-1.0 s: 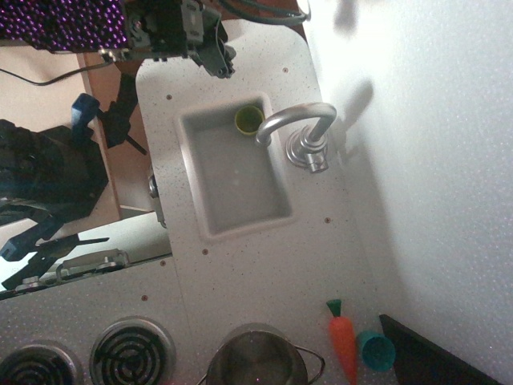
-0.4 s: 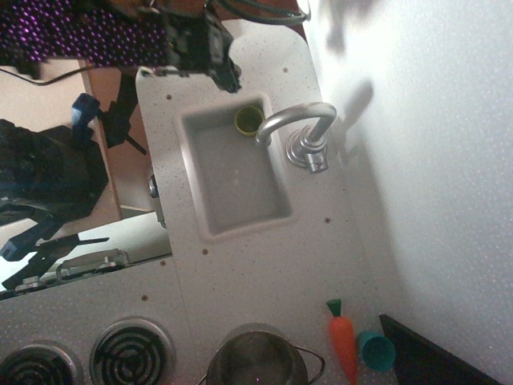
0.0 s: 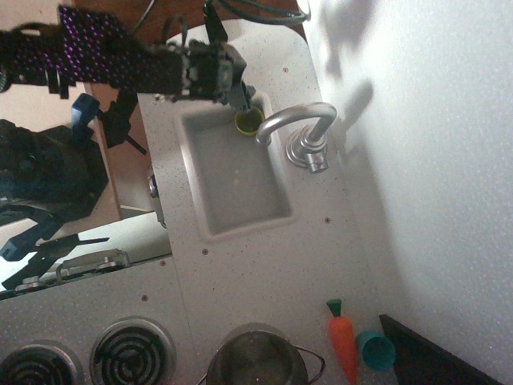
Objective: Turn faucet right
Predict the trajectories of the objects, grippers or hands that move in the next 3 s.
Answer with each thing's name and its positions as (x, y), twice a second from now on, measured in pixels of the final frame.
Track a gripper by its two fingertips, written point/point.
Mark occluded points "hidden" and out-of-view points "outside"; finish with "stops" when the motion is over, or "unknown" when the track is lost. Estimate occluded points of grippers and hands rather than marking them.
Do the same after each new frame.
silver curved faucet: (301, 131) (302, 131) (302, 132) (306, 138) (307, 140) (331, 145) (335, 142)
black robot gripper: (244, 111)/(253, 91) (237, 117)/(268, 99) (270, 111)/(303, 97) (303, 127)/(322, 114) (304, 130)/(322, 117) (365, 213)/(385, 201) (405, 246)/(427, 232)

